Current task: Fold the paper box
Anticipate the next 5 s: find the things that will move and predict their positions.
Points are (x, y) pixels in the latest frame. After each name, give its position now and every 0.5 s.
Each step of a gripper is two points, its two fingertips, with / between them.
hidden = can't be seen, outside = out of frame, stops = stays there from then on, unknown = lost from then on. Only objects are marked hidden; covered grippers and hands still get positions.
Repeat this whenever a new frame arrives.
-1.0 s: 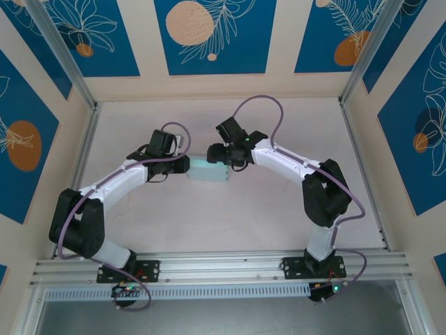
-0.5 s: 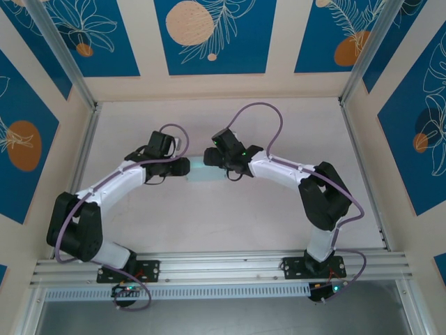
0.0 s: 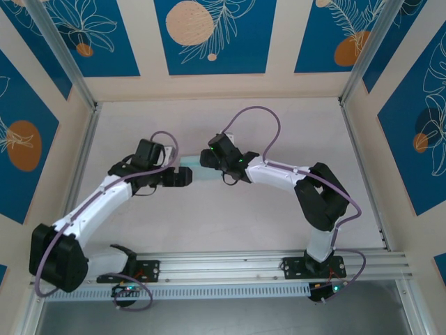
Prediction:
light blue paper box: (201, 168) (201, 168) (201, 168) (203, 171) (202, 170) (202, 169) (202, 168) (201, 168) (202, 172) (203, 174) (210, 170)
robot's left gripper: (167, 177)/(189, 177) (166, 166)/(184, 161) (173, 166)/(182, 162) (176, 164)/(182, 162) (174, 164)/(180, 162) (175, 164)/(182, 161) (178, 162)/(182, 160) (179, 163)/(183, 162) (176, 194)/(180, 193) (172, 182)/(184, 178) (187, 173)/(194, 170)
robot's right gripper: (206, 158)/(223, 159) (206, 158)/(222, 159) (206, 159)/(223, 160) (208, 164)/(226, 164) (216, 162)/(232, 164) (218, 164)/(231, 167) (219, 165)/(226, 167) (218, 166)/(224, 167) (218, 185)/(225, 185) (215, 181)/(229, 181) (218, 173)/(229, 175)

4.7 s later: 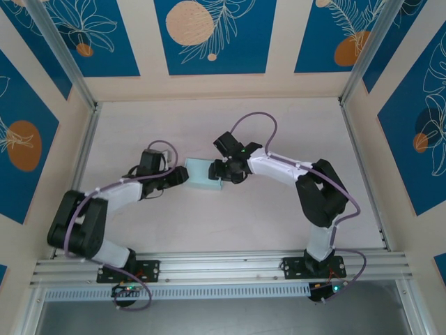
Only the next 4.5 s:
light blue paper box: (203, 174) (215, 168) (219, 167) stops
robot's left gripper: (177, 178)/(187, 175) (195, 172)/(201, 169) (186, 169)/(204, 164) (137, 161)/(161, 157) (124, 173)/(151, 172) (121, 175)/(148, 175) (128, 171)/(153, 172) (134, 166)/(158, 168) (134, 155)/(157, 157) (135, 157)/(158, 160)
robot's right gripper: (214, 176)/(227, 177) (224, 168)/(234, 170) (229, 163)/(246, 165) (265, 155)/(291, 159) (278, 169)/(304, 171) (285, 164)/(311, 166) (292, 161)/(317, 164) (294, 159)/(319, 162) (287, 159)/(310, 161) (282, 158)/(303, 158)

